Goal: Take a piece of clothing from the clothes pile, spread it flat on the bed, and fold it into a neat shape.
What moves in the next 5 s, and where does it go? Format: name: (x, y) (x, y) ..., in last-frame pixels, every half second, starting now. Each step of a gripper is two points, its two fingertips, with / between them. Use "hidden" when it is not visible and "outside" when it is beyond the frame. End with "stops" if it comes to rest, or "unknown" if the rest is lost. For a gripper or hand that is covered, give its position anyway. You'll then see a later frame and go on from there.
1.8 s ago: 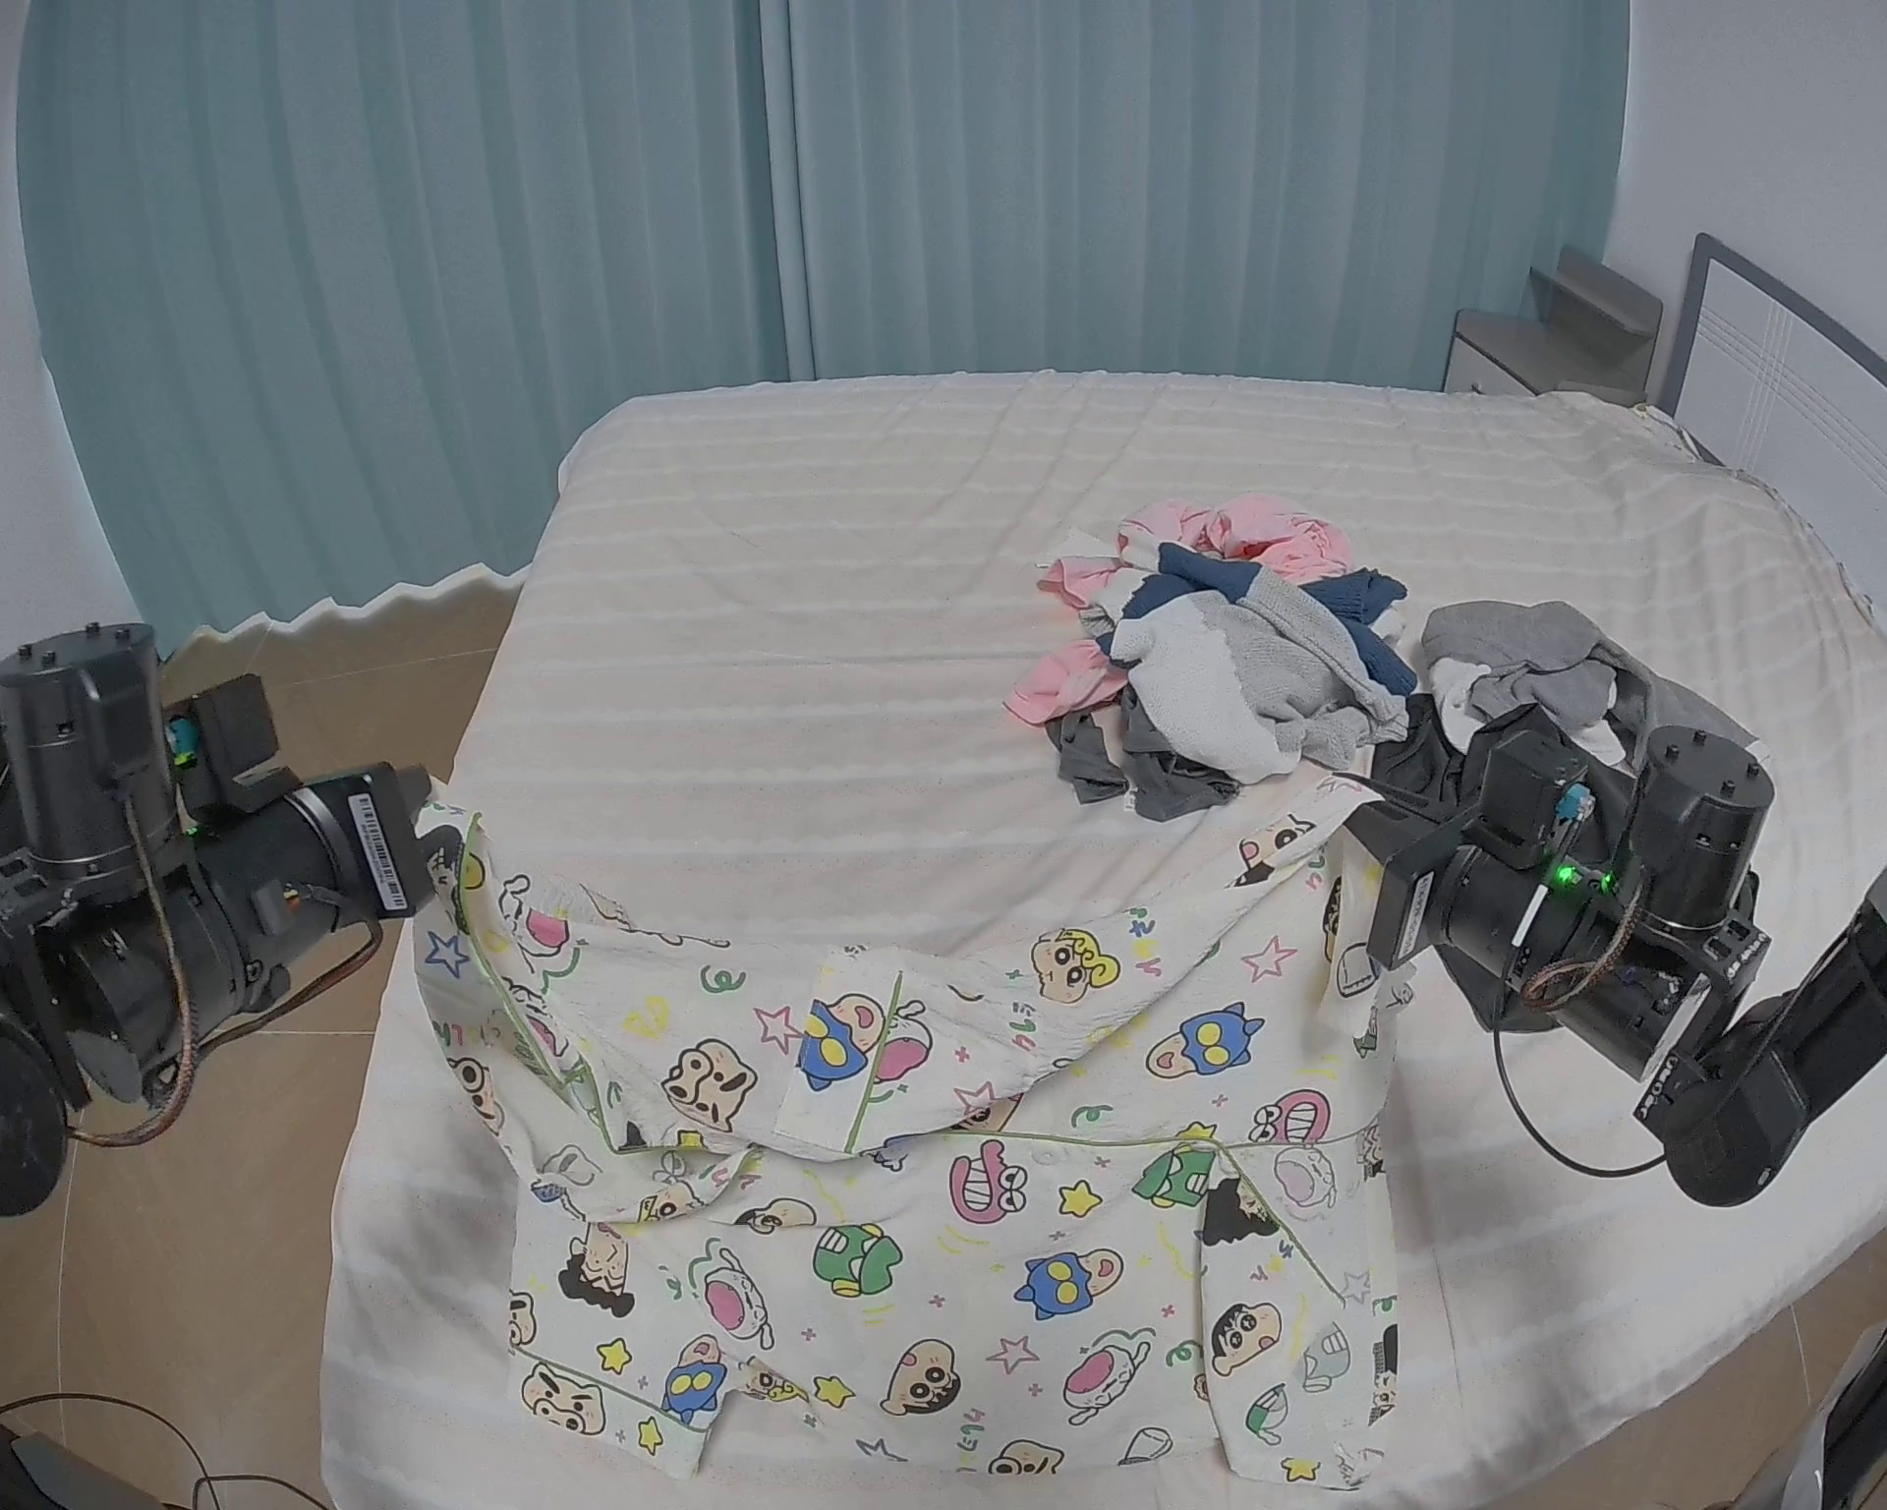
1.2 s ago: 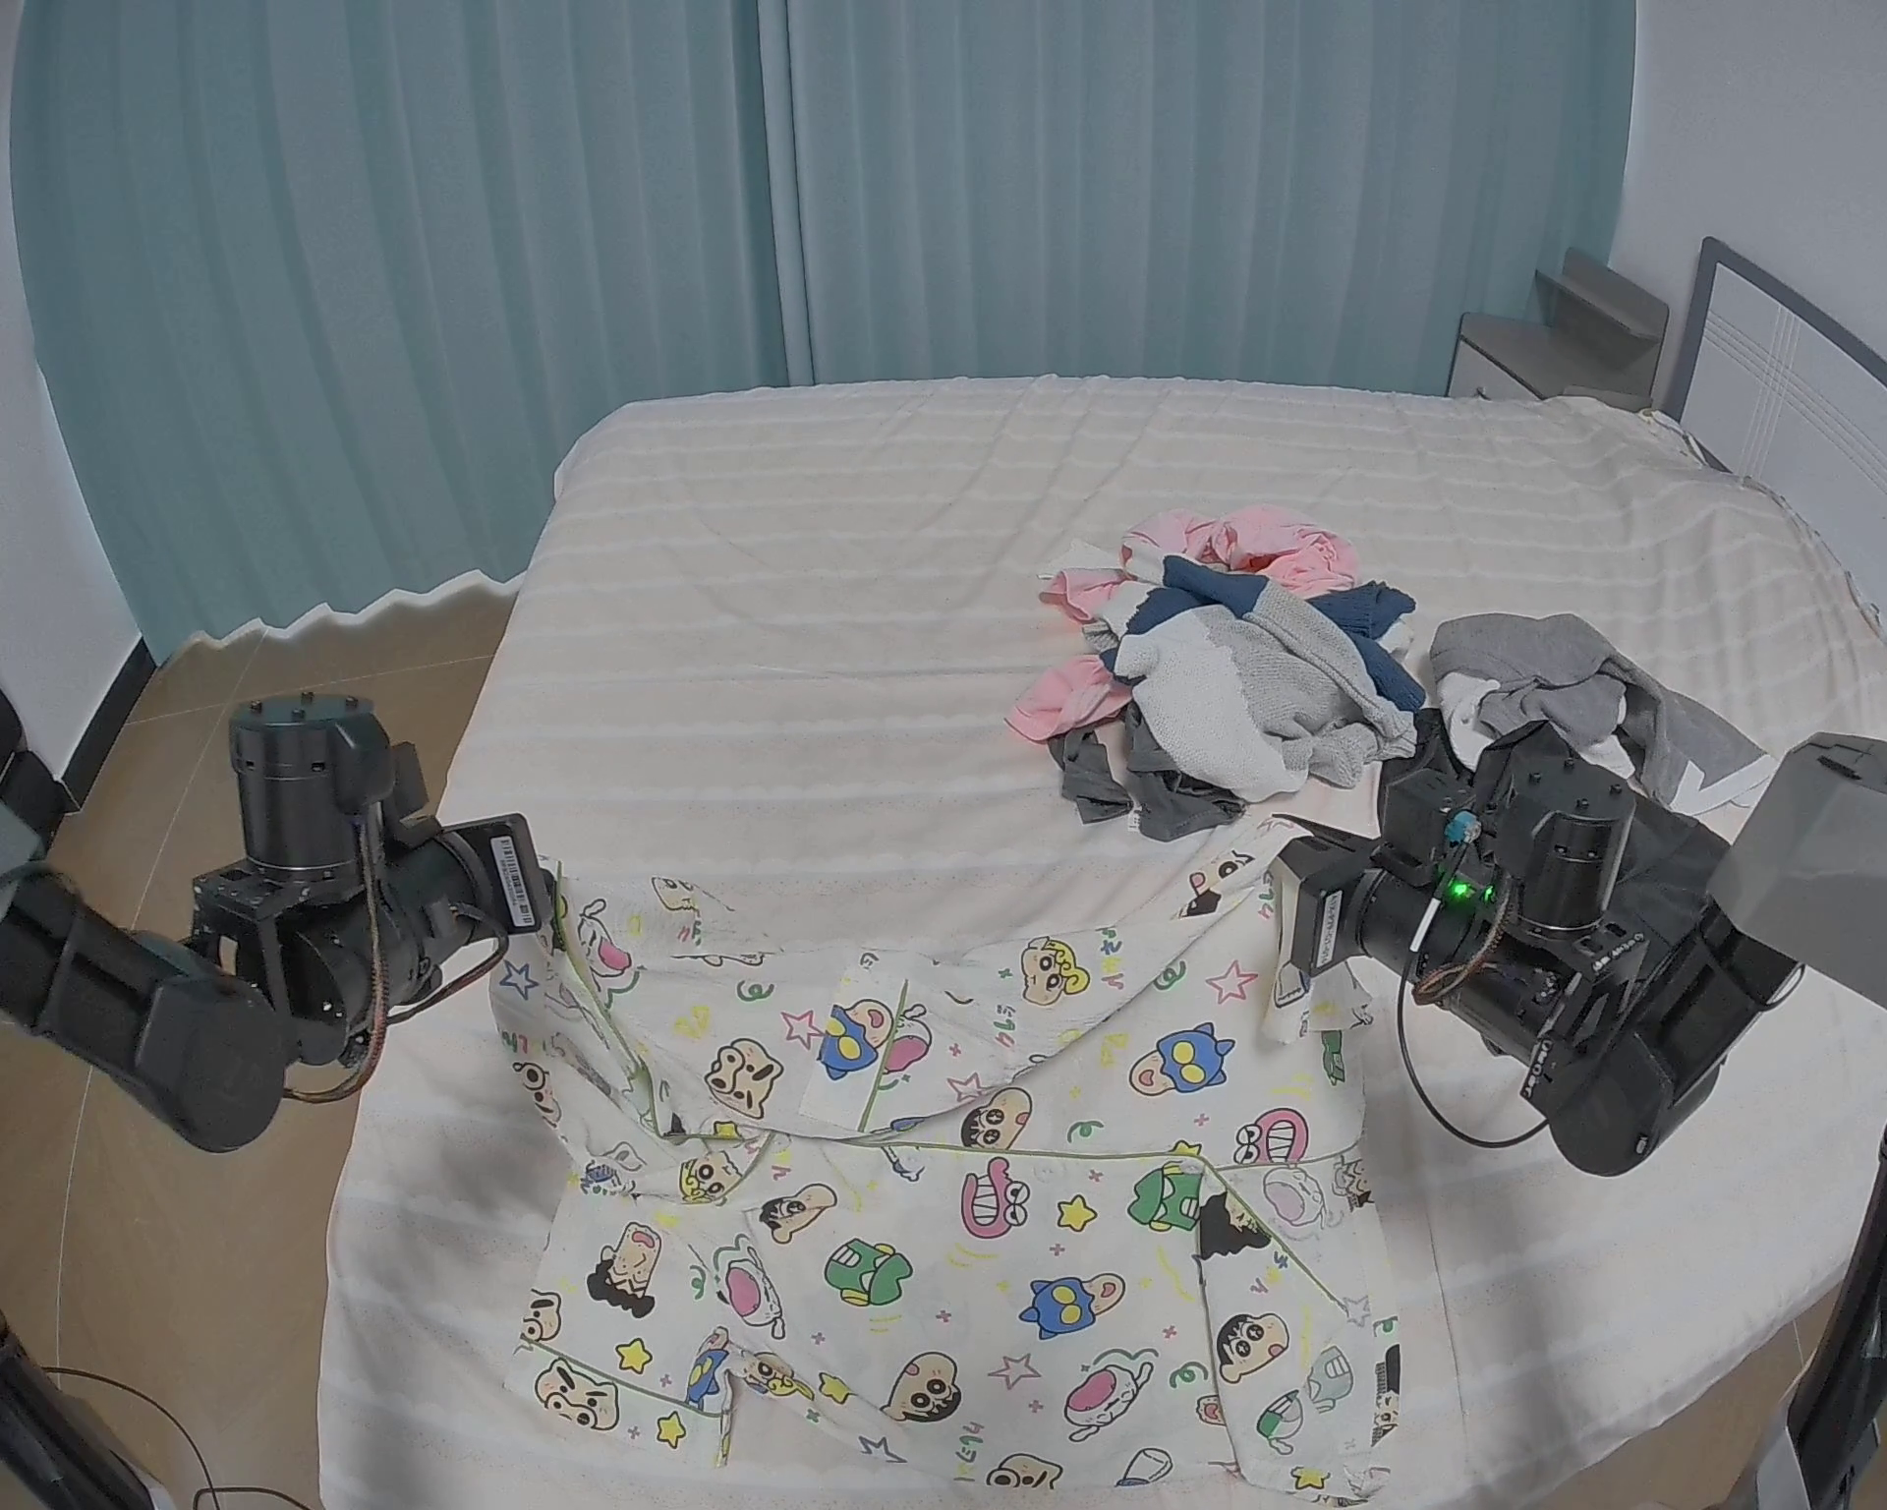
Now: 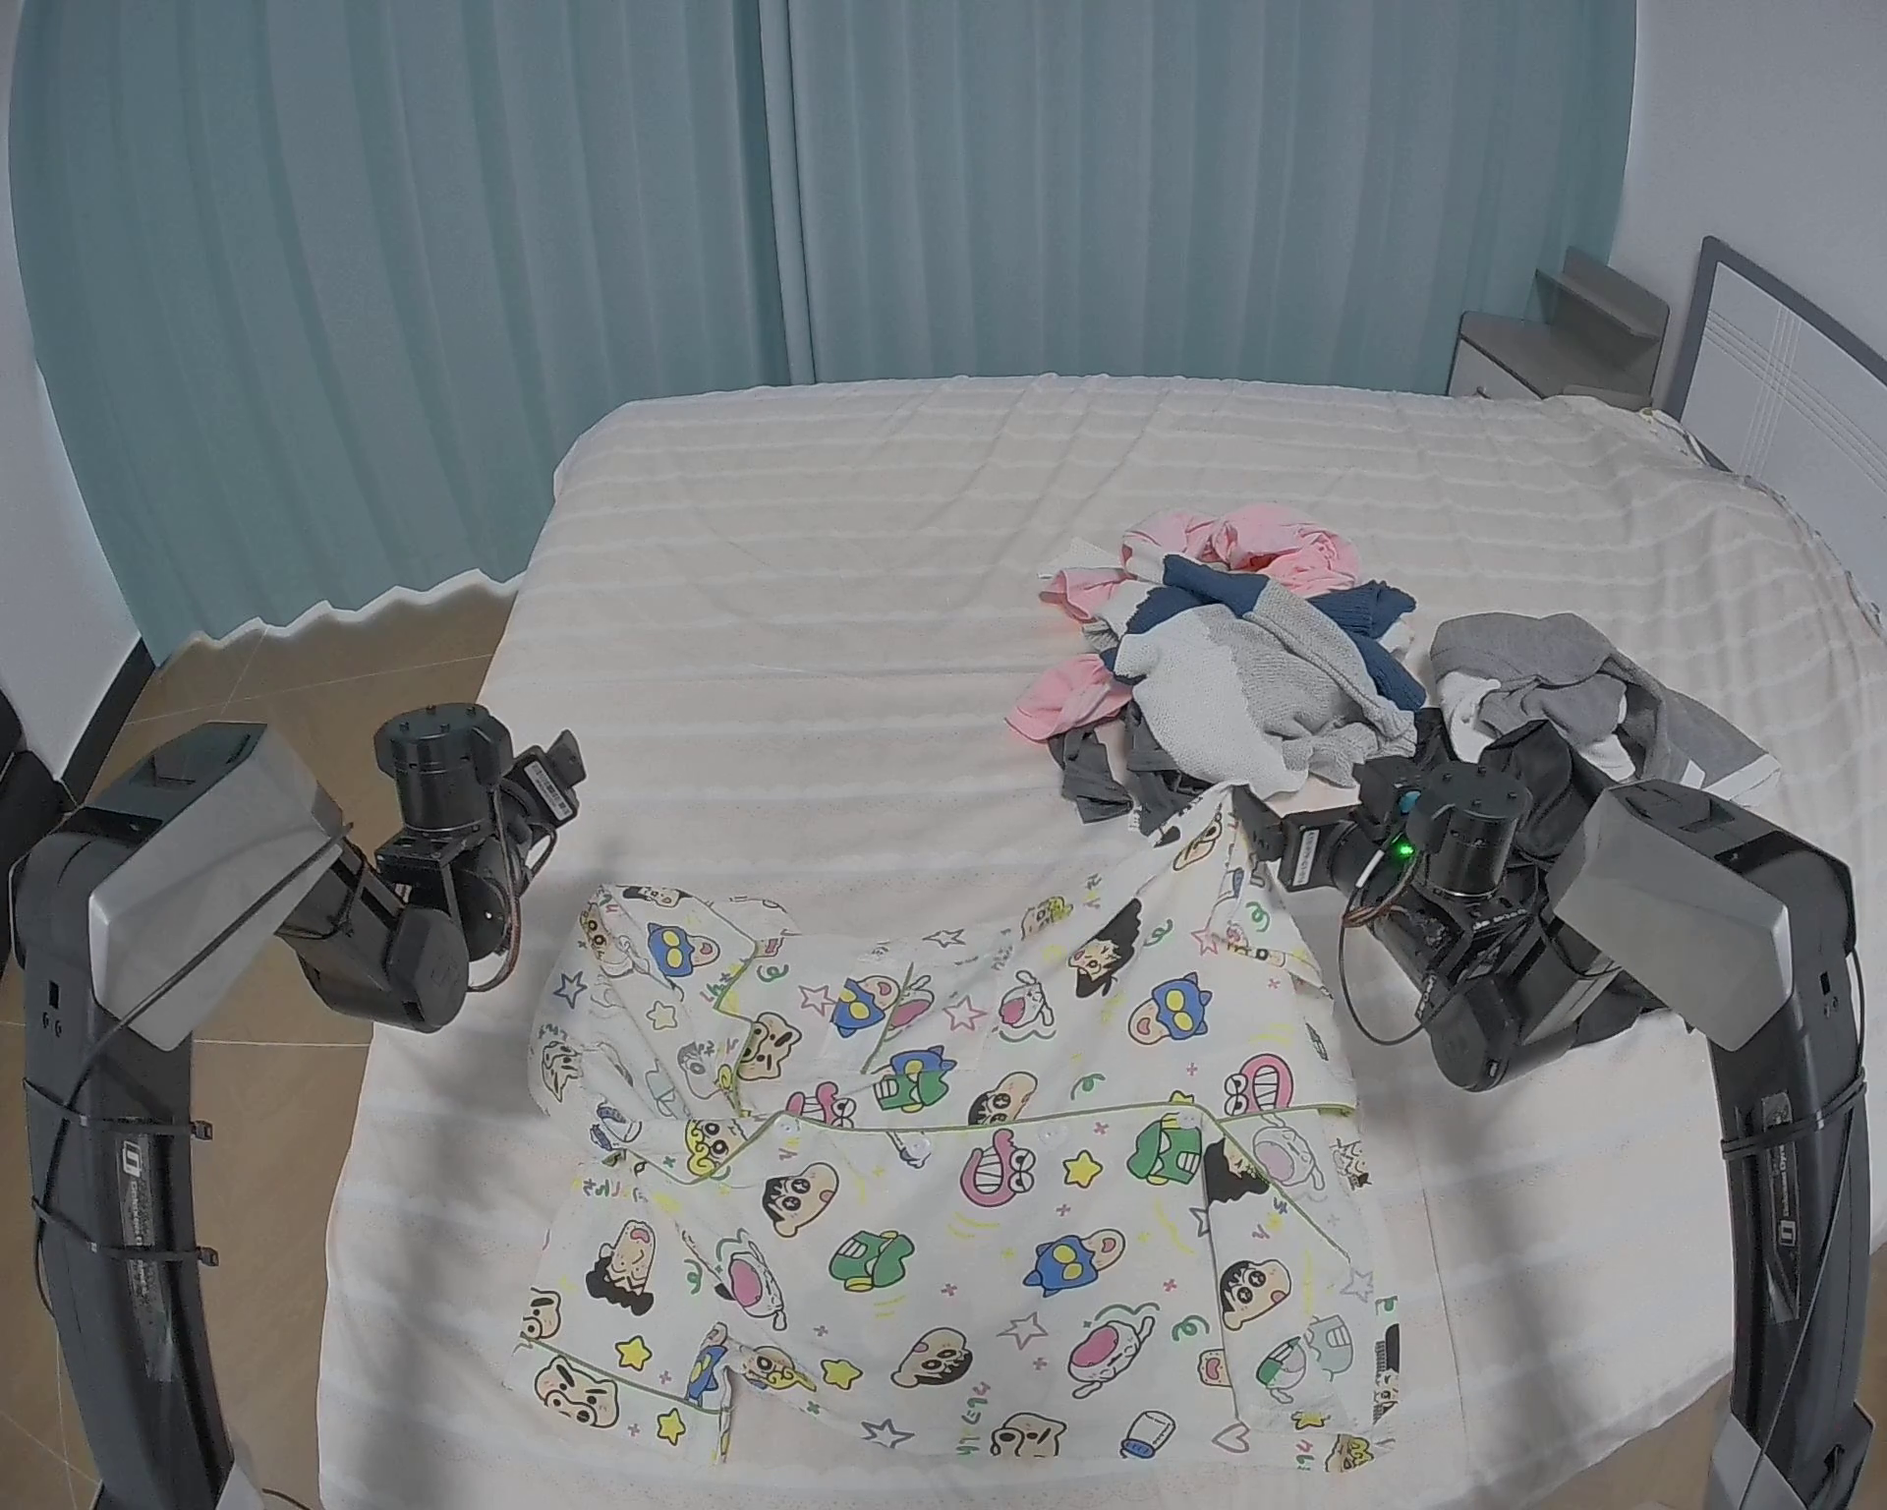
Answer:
white cartoon-print pajama shirt: (973, 1174) (973, 1174) (973, 1174) (973, 1174) (973, 1174) (973, 1174) (972, 1174) (967, 1174) (952, 1176) (935, 1176) (914, 1174)
robot's left gripper: (455, 805)/(553, 737) (445, 906)/(548, 844) (458, 977)/(546, 894) (506, 982)/(589, 889) (484, 1086)/(562, 996) (493, 1080)/(575, 1003) (505, 1101)/(587, 1027) (541, 1075)/(545, 1071) (483, 1073)/(487, 1069) (426, 1084)/(431, 1080) (397, 1124)/(402, 1121)
robot's right gripper: (1245, 771)/(1359, 759) (1338, 793)/(1446, 801) (1384, 857)/(1486, 886) (1448, 939)/(1553, 975) (1516, 952)/(1608, 996) stops

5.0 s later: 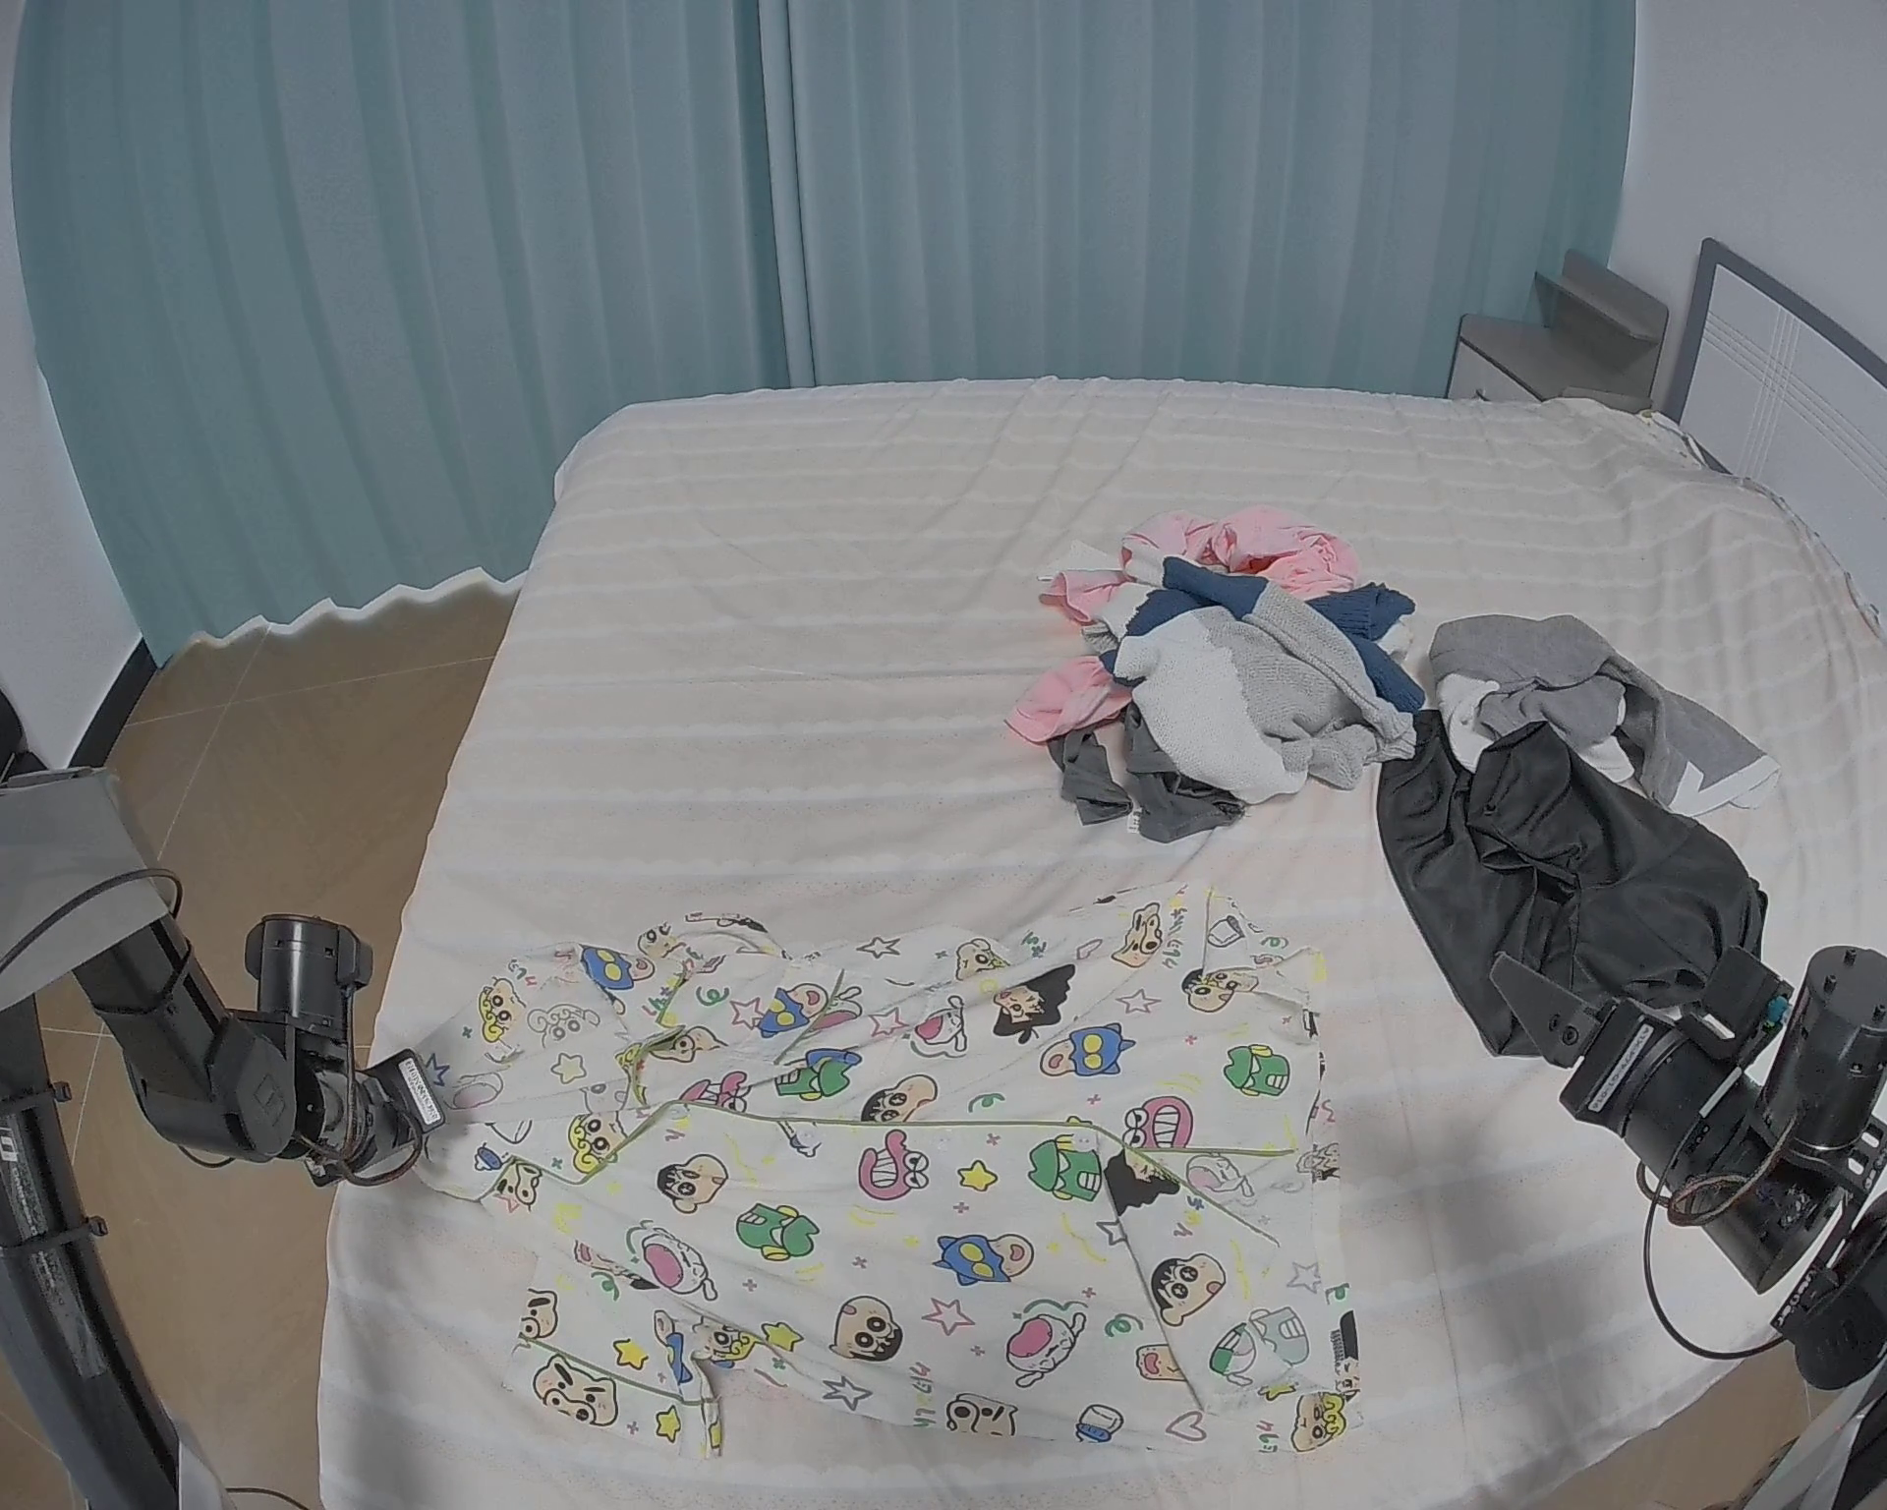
white cartoon-print pajama shirt: (914, 1174) (914, 1174) (914, 1174) (914, 1174) (914, 1174) (914, 1174) (914, 1174) (914, 1174) (914, 1170) (914, 1120) (914, 1083)
robot's left gripper: (397, 1124)/(402, 1121) (366, 1117)/(449, 1067) (451, 1086)/(508, 987) (443, 1079)/(470, 966) (441, 1081)/(467, 968) (441, 1083)/(468, 970) (441, 1082)/(468, 970) (422, 1011)/(458, 915) (421, 1192)/(488, 1100) (431, 1308)/(506, 1235) (436, 1223)/(521, 1157)
robot's right gripper: (1510, 949)/(1602, 994) (1462, 996)/(1558, 1039) (1272, 1197)/(1384, 1206) (1180, 1283)/(1289, 1297) (1180, 1250)/(1250, 1264) (1256, 1189)/(1261, 1190) (1326, 1124)/(1331, 1125) (1280, 1107)/(1382, 1128) (1322, 1126)/(1429, 1152) (1310, 1178)/(1419, 1205) (1312, 1177)/(1422, 1203)

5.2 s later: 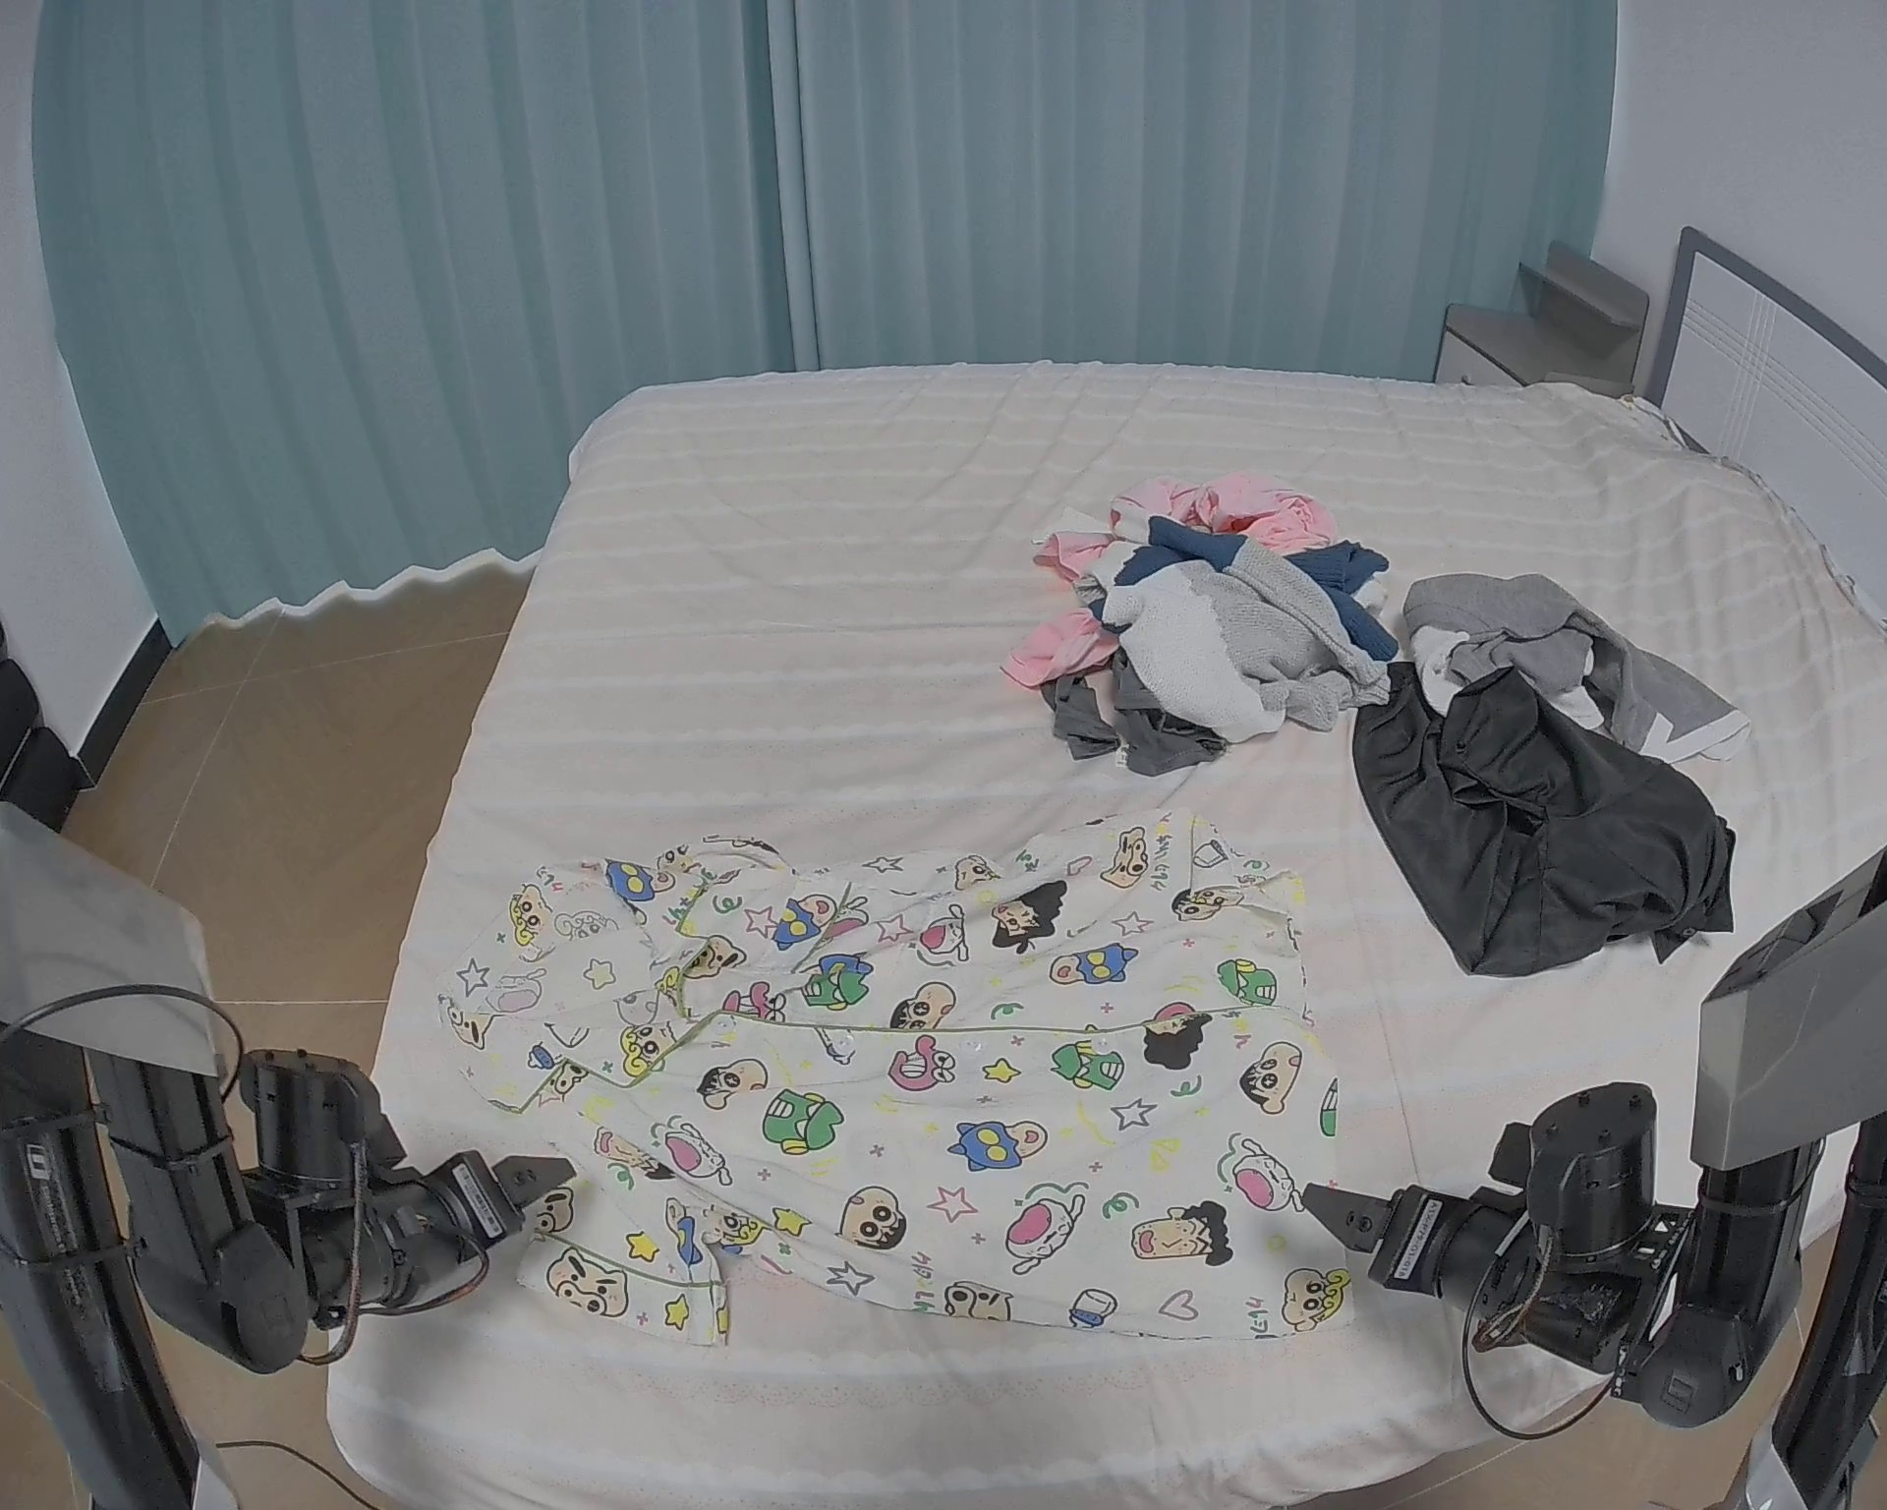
white cartoon-print pajama shirt: (914, 1079) (914, 1079) (914, 1079) (914, 1079) (905, 1085) (893, 1091) (882, 1103) (877, 1118) stops
robot's left gripper: (473, 1231)/(564, 1172) (501, 1243)/(601, 1201) (542, 1239)/(590, 1220) (544, 1245)/(548, 1243) (495, 1281)/(499, 1279) (460, 1341)/(464, 1338) (416, 1383)/(420, 1381) (408, 1426)/(412, 1423) (408, 1415)/(412, 1412) stops
robot's right gripper: (1312, 1176)/(1421, 1203) (1309, 1166)/(1418, 1194) (1309, 1163)/(1418, 1192) (1311, 1162)/(1419, 1191) (1314, 1161)/(1422, 1191) (1315, 1162)/(1423, 1191) (1315, 1161)/(1423, 1190) (1317, 1166)/(1426, 1195) (1294, 1237)/(1406, 1257) (1241, 1245)/(1347, 1274) (1264, 1256)/(1296, 1263)

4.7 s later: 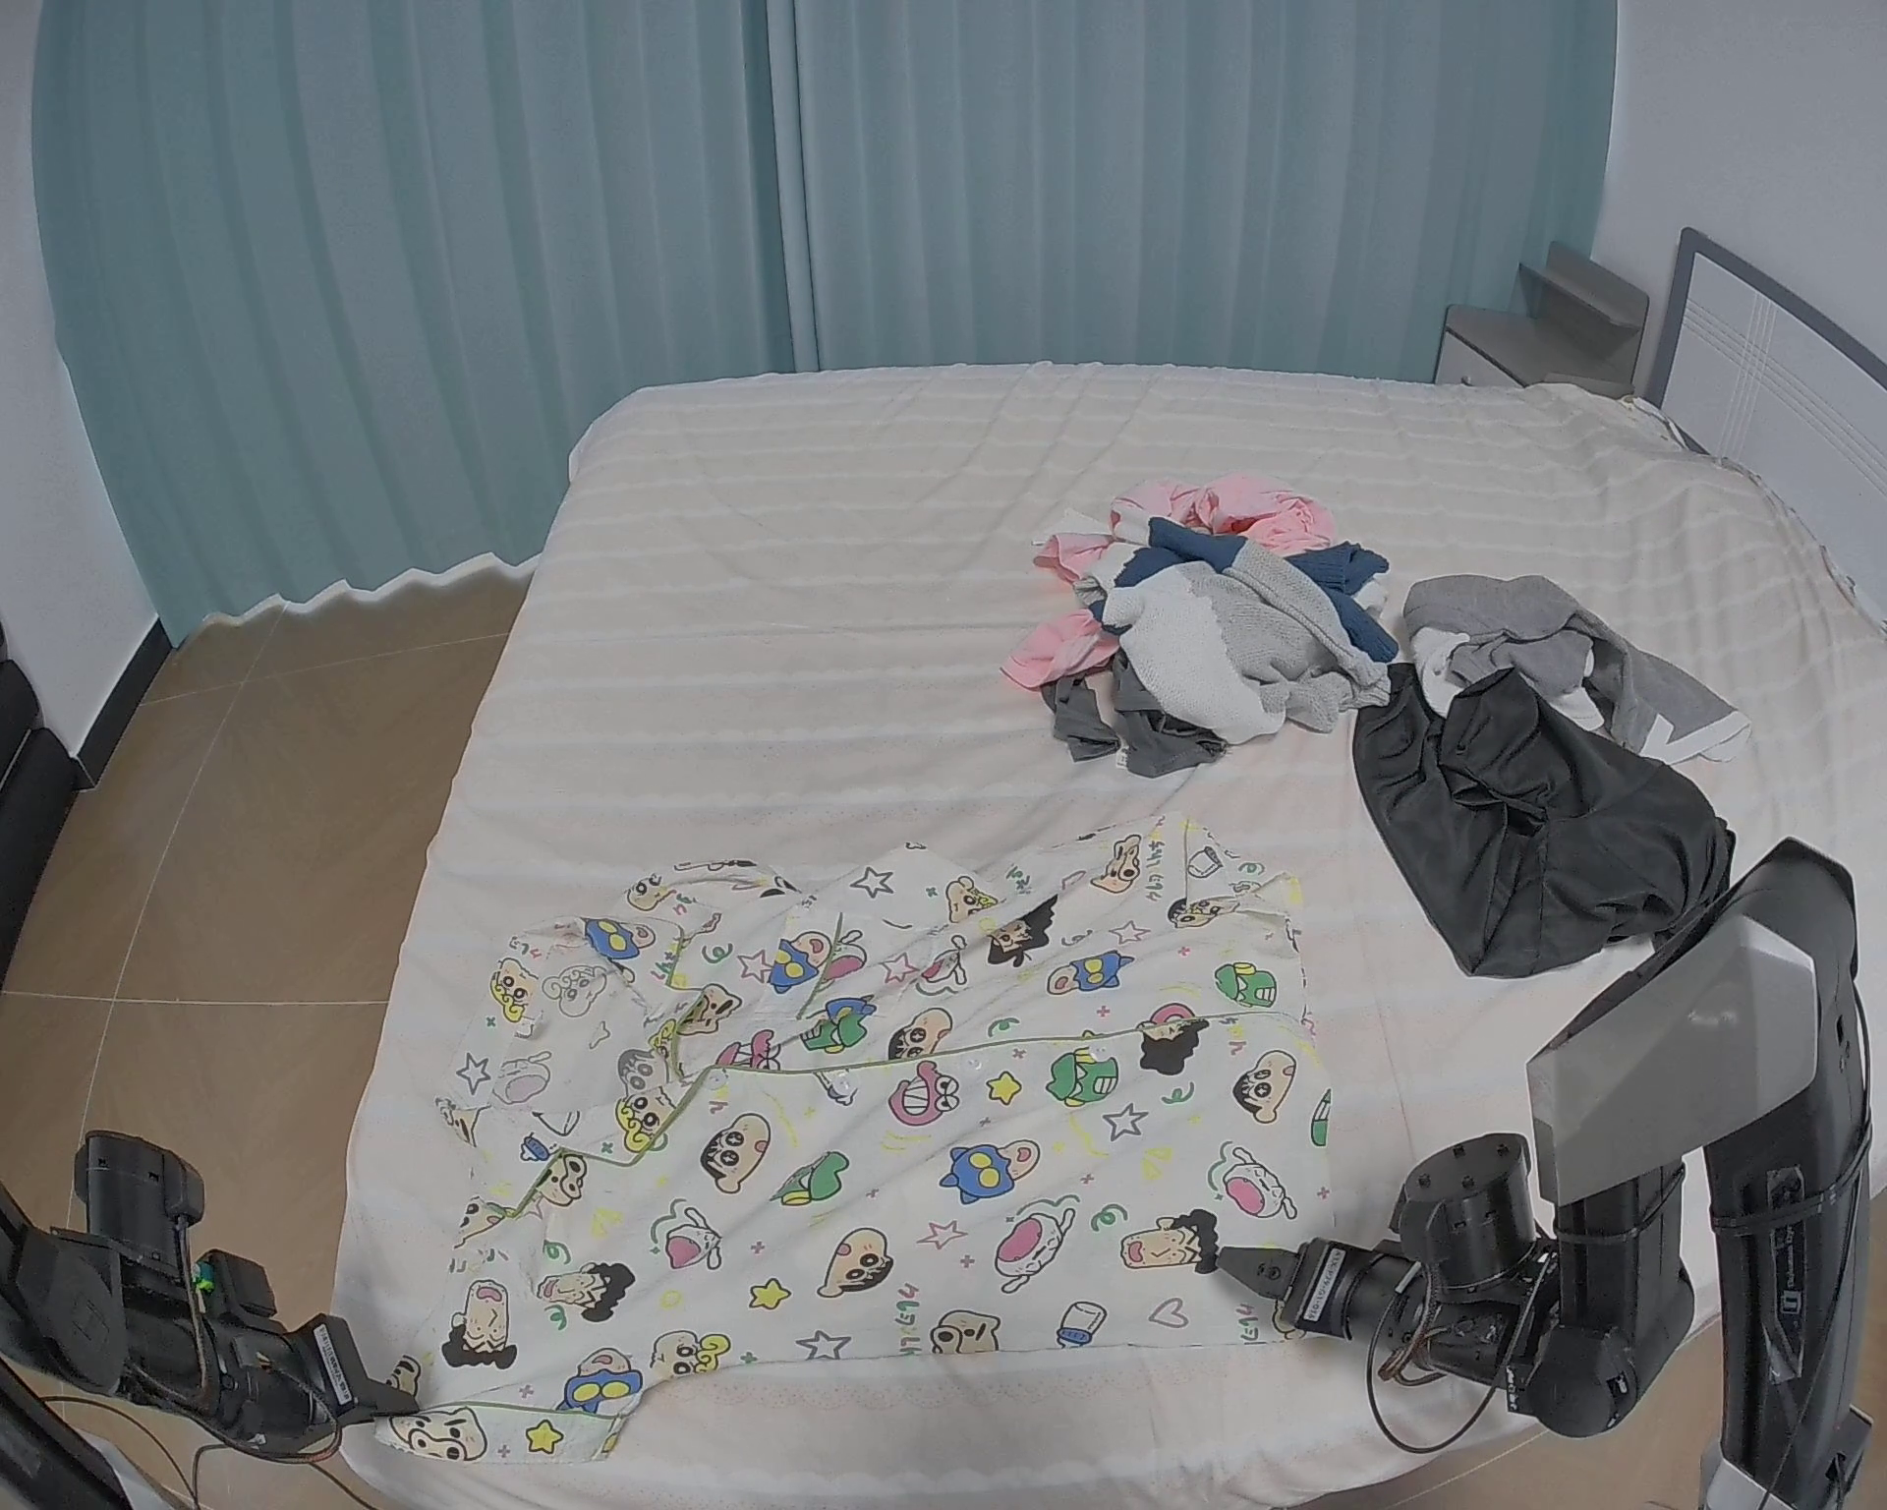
white cartoon-print pajama shirt: (876, 1121) (882, 1130) (888, 1142) (894, 1162) (898, 1168) (899, 1168) (901, 1197) (905, 1262) stops
robot's left gripper: (409, 1407)/(413, 1405) (409, 1412)/(413, 1410) (418, 1460)/(422, 1459) (413, 1496)/(418, 1495) (411, 1497)/(421, 1494) (350, 1470)/(445, 1431) (271, 1217)/(340, 1136) (290, 1121)/(366, 1041) (376, 1056)/(466, 984) (498, 1124)/(594, 1056) (523, 1100)/(619, 1034)
robot's right gripper: (1223, 1240)/(1330, 1269) (1289, 1263)/(1293, 1264) (1337, 1269)/(1341, 1270) (1346, 1276)/(1350, 1277) (1349, 1288)/(1360, 1288) (1306, 1252)/(1422, 1264) (1331, 1164)/(1441, 1186) (1335, 1123)/(1443, 1148) (1367, 1084)/(1468, 1120) (1374, 1075)/(1473, 1117) (1381, 1065)/(1480, 1108)

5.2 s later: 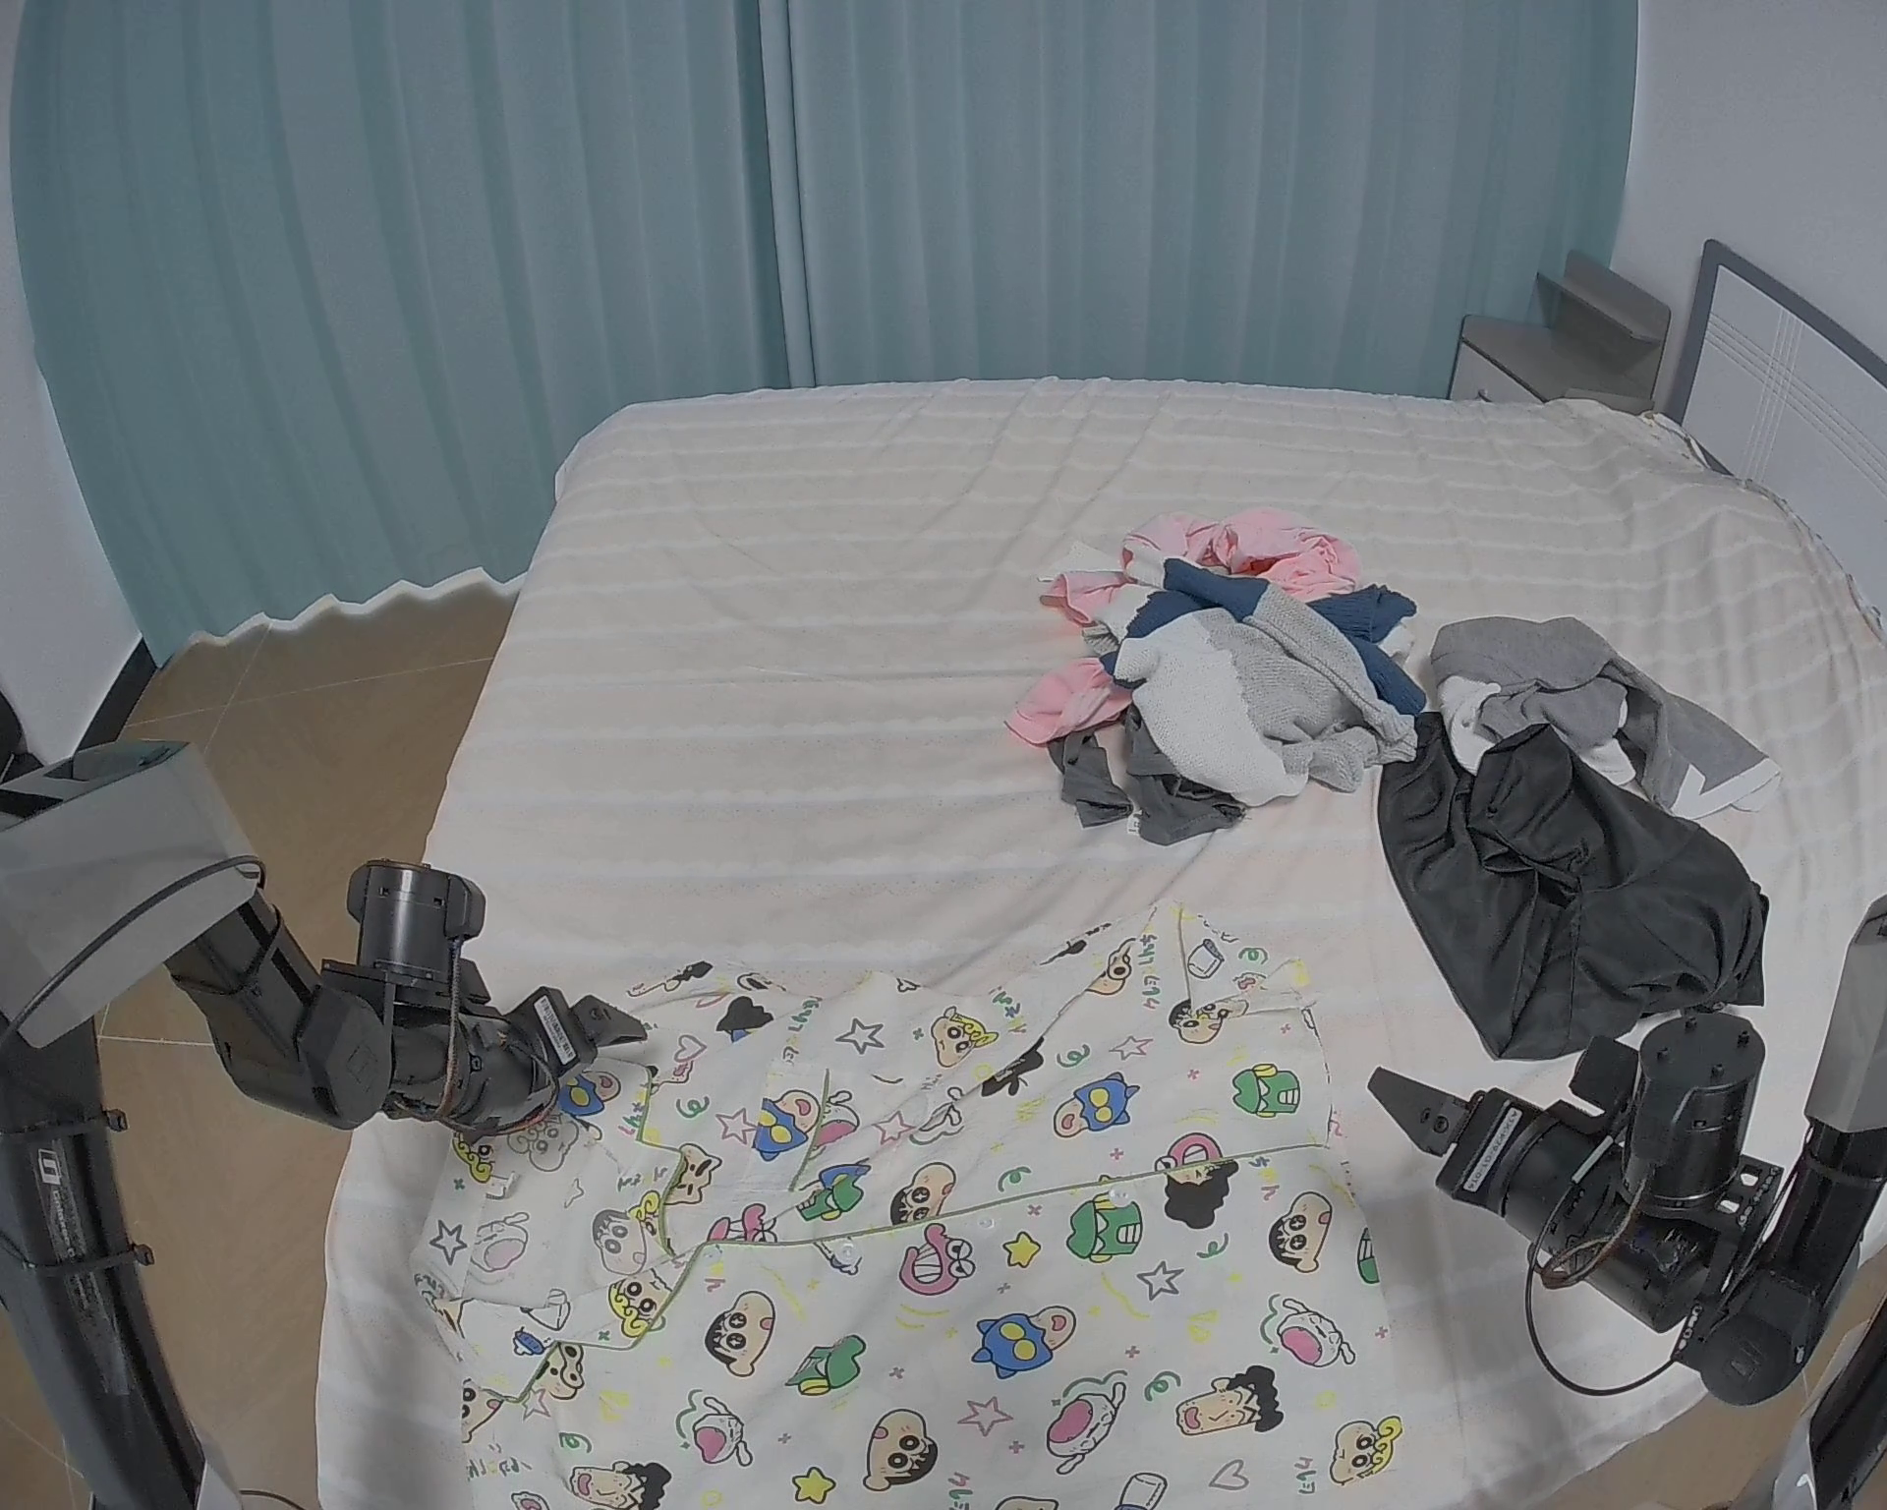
robot's left gripper: (541, 1102)/(634, 1029) (562, 1085)/(583, 1070) (545, 1119)/(550, 1115) (514, 1153)/(519, 1150) (491, 1170)/(533, 1142) (414, 1051)/(505, 974) (482, 984)/(588, 916) (588, 1041)/(692, 976) (570, 1040)/(680, 987) (566, 1042)/(676, 990) (596, 1034)/(661, 1002)

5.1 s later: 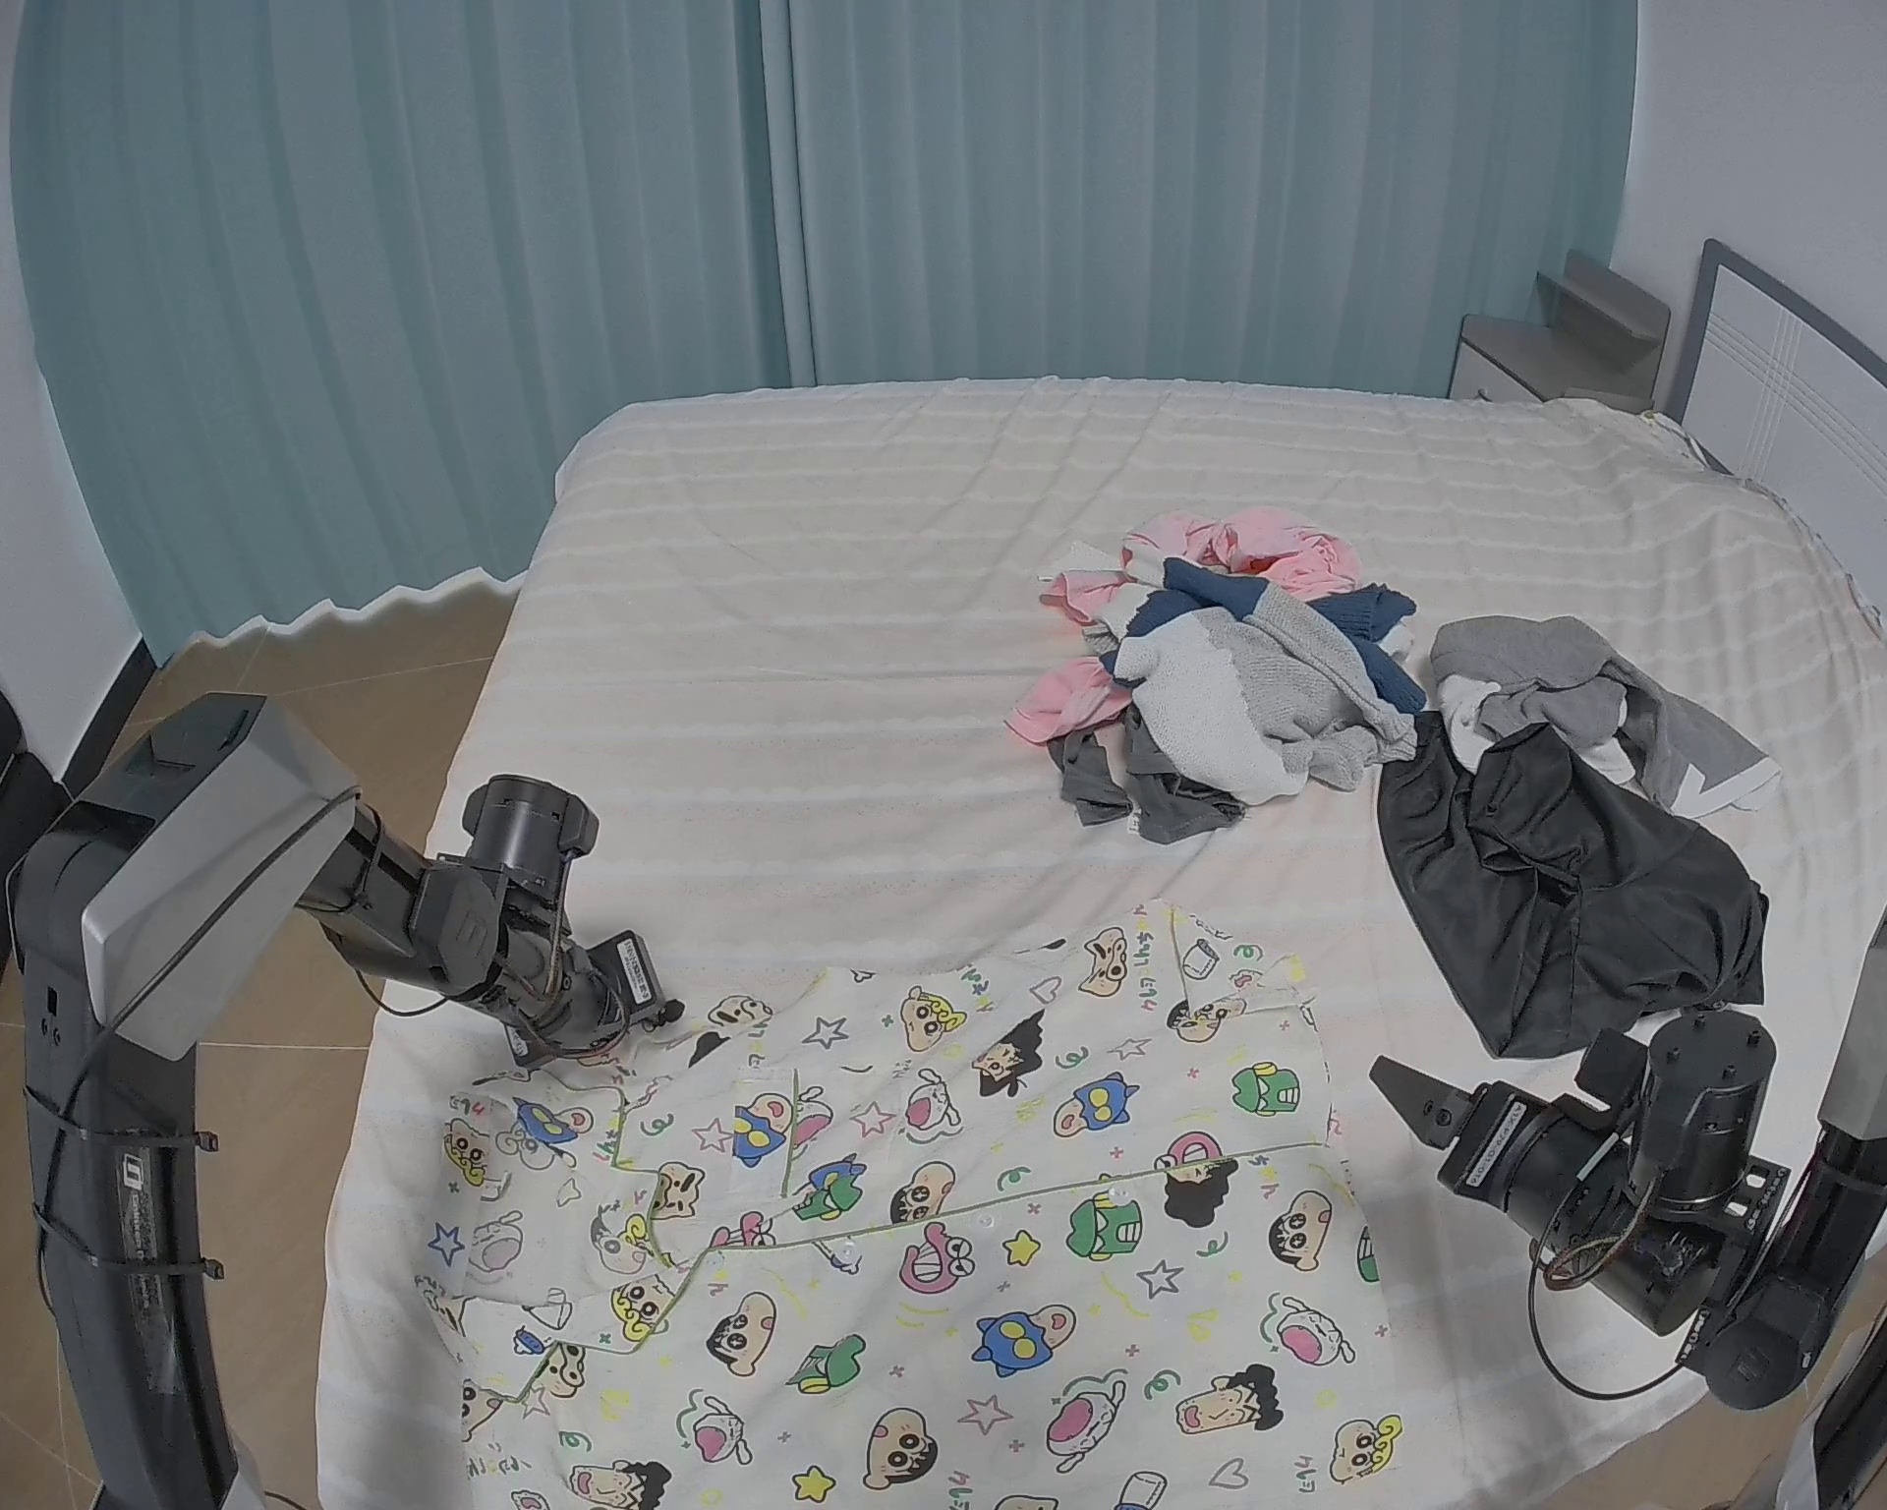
white cartoon-print pajama shirt: (905, 1274) (900, 1263) (893, 1246) stops
robot's left gripper: (620, 1026)/(642, 1015) (612, 972)/(617, 969) (528, 863)/(533, 860) (473, 843)/(477, 840) (470, 843)/(475, 840) (426, 881)/(511, 809) (459, 1001)/(515, 895) (473, 1049)/(509, 942) (478, 1081)/(512, 981) stops
robot's right gripper: (1386, 1050)/(1485, 1094) (1386, 1050)/(1485, 1094) (1387, 1047)/(1486, 1091) (1389, 1043)/(1487, 1088) (1388, 1045)/(1484, 1091) (1325, 962)/(1410, 1026) (1196, 871)/(1287, 952) (1136, 894)/(1217, 985) (1088, 890)/(1170, 984) (1072, 880)/(1157, 971) (1121, 801)/(1212, 873)

